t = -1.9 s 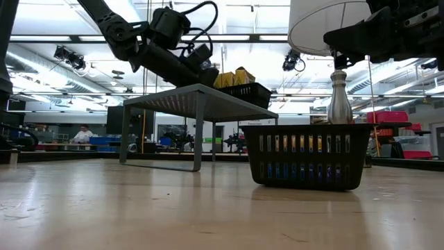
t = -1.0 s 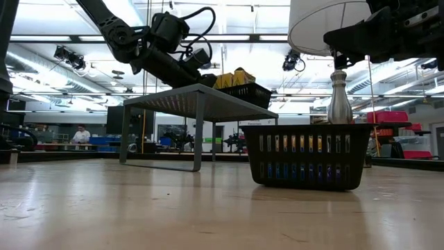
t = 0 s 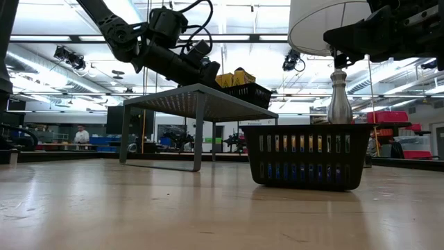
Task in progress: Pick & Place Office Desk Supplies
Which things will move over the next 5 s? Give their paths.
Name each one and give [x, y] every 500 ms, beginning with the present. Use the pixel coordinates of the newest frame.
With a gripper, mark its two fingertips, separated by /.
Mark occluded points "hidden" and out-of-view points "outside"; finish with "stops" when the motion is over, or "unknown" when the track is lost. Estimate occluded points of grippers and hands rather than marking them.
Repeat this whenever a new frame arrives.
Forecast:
robot's left gripper: [224, 92]/[224, 92] [225, 93]/[225, 93] [226, 92]/[226, 92] [225, 92]/[225, 92] [226, 91]/[226, 91] [227, 105]/[227, 105] [226, 105]/[226, 105] [227, 106]/[227, 106] [238, 85]/[238, 85] [219, 25]/[219, 25] [139, 19]/[139, 19]
robot's right gripper: [325, 34]/[324, 35] [325, 34]/[324, 35] [325, 33]/[324, 34] [325, 29]/[323, 30] [325, 29]/[323, 30] [324, 28]/[324, 28] [324, 28]/[324, 28] [324, 28]/[324, 29] [334, 44]/[334, 44] [318, 77]/[318, 77] [300, 58]/[298, 58]

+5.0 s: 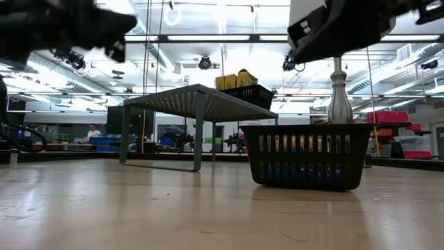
black slotted basket: [307, 156] [307, 156] [305, 156] [305, 156] [306, 156] [320, 136] [279, 62] [237, 53] [219, 69] [213, 77] [214, 83]
robot's left gripper: [139, 19]/[139, 19] [121, 64]/[120, 64] [125, 72]/[124, 72] [124, 69]/[123, 68] [124, 69]/[123, 68] [124, 68]/[123, 68] [124, 67]/[124, 67] [123, 64]/[123, 64] stops
robot's right gripper: [300, 58]/[298, 58] [313, 52]/[282, 71] [314, 123]/[292, 131] [325, 114]/[305, 119] [312, 157]/[304, 155] [360, 139]/[359, 139] [316, 64]/[315, 64] [261, 50]/[260, 49] [240, 71]/[240, 71] [235, 77]/[232, 76] [237, 79]/[229, 76]

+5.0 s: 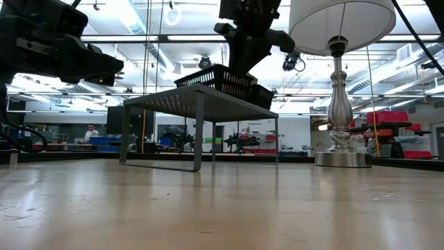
yellow slotted basket: hidden hidden hidden hidden hidden hidden hidden [8, 133] [40, 143] [53, 147] [53, 147]
robot's left gripper: [123, 64]/[122, 64] [123, 64]/[122, 64] [119, 62]/[118, 61] [89, 66]/[88, 66] outside outside outside outside [89, 131]/[87, 127] [135, 90]/[130, 85] outside
robot's right gripper: [237, 79]/[229, 76] [242, 79]/[232, 73] [239, 69]/[229, 63] [245, 43]/[230, 38] [275, 48]/[256, 45] [283, 63]/[265, 58] [284, 62]/[265, 58] [289, 58]/[270, 55] [296, 48]/[272, 49] outside/[233, 1] outside

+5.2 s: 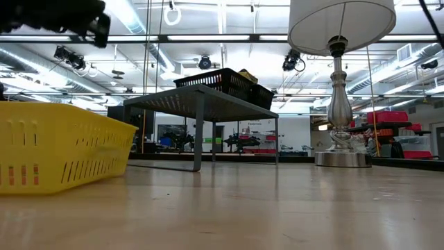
yellow slotted basket: [53, 147] [53, 147] [53, 147] [44, 145] [69, 145] [152, 114] [193, 62] [193, 56] [185, 64] [180, 69] [179, 71]
robot's left gripper: [105, 4]/outside [103, 20]/[96, 16] [109, 23]/[104, 19] [109, 22]/[104, 19] [109, 22]/[104, 19] [108, 21]/[103, 17] [107, 19]/[101, 15] [106, 19]/[100, 15] [105, 18]/[98, 14] [104, 11]/[98, 7] [104, 8]/[98, 4]
robot's right gripper: outside outside/[18, 6] outside/[11, 82] [8, 121]/[27, 122] [88, 154]/[88, 154] [241, 113]/[240, 113] [244, 41]/[243, 41] [237, 43]/[236, 43] [224, 59]/[223, 59] [218, 69]/[218, 69] [218, 74]/[218, 74]

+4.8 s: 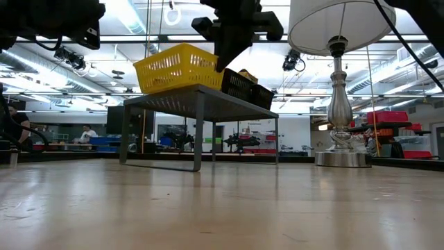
robot's left gripper: [104, 8]/[98, 4] [104, 8]/[98, 4] [104, 8]/[98, 4] [104, 8]/[98, 4] [104, 8]/[98, 4] [104, 8]/[97, 4] [99, 6]/[92, 2] [97, 6]/[90, 2] [98, 8]/[91, 4] [105, 20]/[98, 16] [105, 42]/[100, 39]
robot's right gripper: [218, 73]/[217, 73] [221, 77]/[216, 76] [209, 70]/[199, 67] [221, 75]/[210, 73] [224, 76]/[214, 75] [193, 21]/[184, 27] outside outside [323, 7]/[310, 23] [339, 32]/[324, 47] [348, 25]/[329, 41]

